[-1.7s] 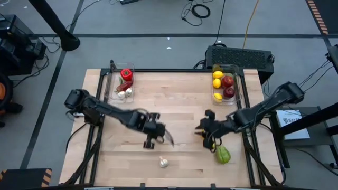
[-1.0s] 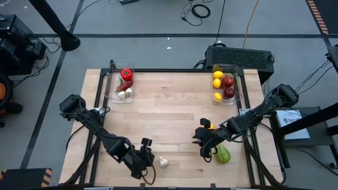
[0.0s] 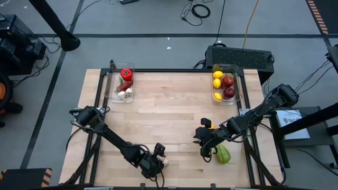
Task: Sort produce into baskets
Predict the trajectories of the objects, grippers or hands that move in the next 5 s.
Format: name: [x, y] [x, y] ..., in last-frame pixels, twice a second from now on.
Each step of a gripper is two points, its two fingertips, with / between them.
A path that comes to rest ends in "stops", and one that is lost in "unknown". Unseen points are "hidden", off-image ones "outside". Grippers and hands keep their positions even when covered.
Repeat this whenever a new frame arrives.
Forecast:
white garlic bulb: [164, 163] [165, 161] [166, 157] [159, 136] [137, 97] [124, 83] [123, 78] hidden hidden hidden hidden
robot's left gripper: [166, 156]/[161, 166] [168, 155]/[162, 164] [169, 156]/[165, 163] [162, 135]/[160, 142] [136, 92]/[137, 100] [117, 78]/[120, 84] [121, 77]/[124, 84] [118, 73]/[123, 79] [126, 76]/[132, 82] [142, 89]/[146, 96] [145, 88]/[148, 96]
robot's right gripper: [193, 142]/[194, 138] [194, 142]/[194, 138] [194, 141]/[194, 138] [195, 141]/[195, 137] [196, 141]/[196, 137] [190, 128]/[191, 124] [187, 126]/[188, 121] [189, 127]/[190, 123] [192, 131]/[193, 127] [207, 147]/[207, 143] [209, 145]/[208, 141]

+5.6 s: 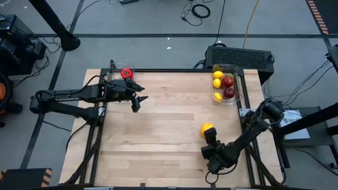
yellow bell pepper: [207, 130] [207, 130] [207, 130] [204, 127] [189, 112] [174, 97] [159, 85] [146, 84] [133, 82] [123, 83] [119, 83]
robot's left gripper: [145, 89]/[148, 97] [145, 88]/[148, 97] [145, 88]/[148, 97] [145, 88]/[148, 97] [145, 88]/[148, 96] [147, 91]/[148, 102] [135, 97]/[135, 108] [132, 105]/[131, 116] stops
robot's right gripper: [207, 140]/[206, 137] [207, 138]/[206, 136] [207, 137]/[206, 134] [207, 136]/[207, 136] [202, 136]/[202, 136] [186, 118]/[186, 118] [160, 83]/[160, 83] [139, 73]/[139, 73] [129, 77]/[129, 76] [129, 78]/[130, 77] [130, 80]/[130, 78]

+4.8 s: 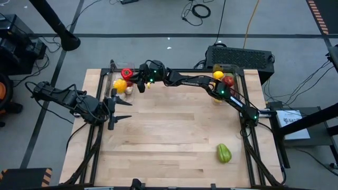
white garlic bulb: [116, 83] [118, 74] stops
robot's left gripper: [132, 105]/[132, 116] [132, 105]/[132, 116] [132, 105]/[132, 116] [134, 105]/[134, 116] [142, 107]/[141, 119] [145, 108]/[144, 120] stops
robot's right gripper: [129, 79]/[130, 77] [138, 89]/[138, 86] [182, 121]/[182, 117] [195, 149]/[197, 145] [222, 156]/[228, 149] [224, 160]/[235, 151] [219, 158]/[232, 150] stops

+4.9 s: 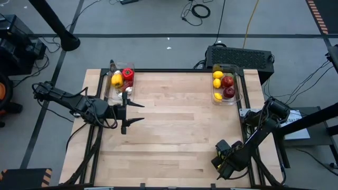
green chayote: [224, 153] [223, 153] [221, 152] hidden [183, 138] [166, 124] stops
robot's left gripper: [145, 107]/[145, 118] [145, 107]/[145, 118] [145, 106]/[145, 117] [145, 105]/[145, 117] [149, 106]/[149, 117] [149, 111]/[149, 123] [155, 123]/[154, 135] [161, 120]/[159, 134] [162, 120]/[160, 131] stops
robot's right gripper: [220, 159]/[231, 151] [219, 158]/[229, 150] [218, 156]/[226, 149] [210, 153]/[218, 145] [183, 145]/[186, 135] [166, 129]/[166, 117] stops

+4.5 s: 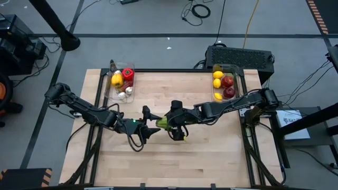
green chayote: [165, 123] [165, 123] [164, 123] [164, 123] [163, 120] [162, 116] [154, 106] [135, 94] [119, 84] hidden hidden
robot's left gripper: [163, 119]/[161, 129] [163, 119]/[161, 129] [163, 121]/[161, 129] [163, 121]/[161, 129] [163, 121]/[161, 128] [162, 121]/[160, 128] [153, 102]/[153, 108] [133, 76]/[136, 83] [114, 82]/[119, 88] [116, 83]/[123, 90] [115, 81]/[124, 88]
robot's right gripper: [165, 128]/[165, 116] [165, 128]/[165, 116] [165, 129]/[165, 116] [165, 129]/[165, 114] [164, 128]/[164, 114] [164, 125]/[165, 108] [182, 134]/[181, 116] [183, 133]/[183, 116] [184, 133]/[185, 116] [185, 133]/[185, 116] [184, 130]/[184, 113]

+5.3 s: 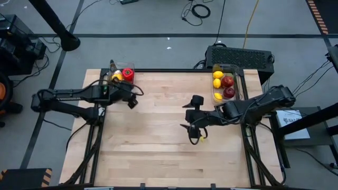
robot's left gripper: [129, 84]/[136, 92] [140, 92]/[141, 94] [135, 100]/[135, 100] [130, 103]/[130, 103] [131, 106]/[131, 107] [132, 108]/[132, 109] stops
robot's right gripper: [181, 124]/[183, 108] [187, 119]/[187, 115] [201, 113]/[201, 113] [205, 112]/[205, 112] [204, 115]/[204, 115] [204, 117]/[204, 117] [205, 116]/[205, 116] [210, 114]/[210, 114] [212, 113]/[212, 112] stops

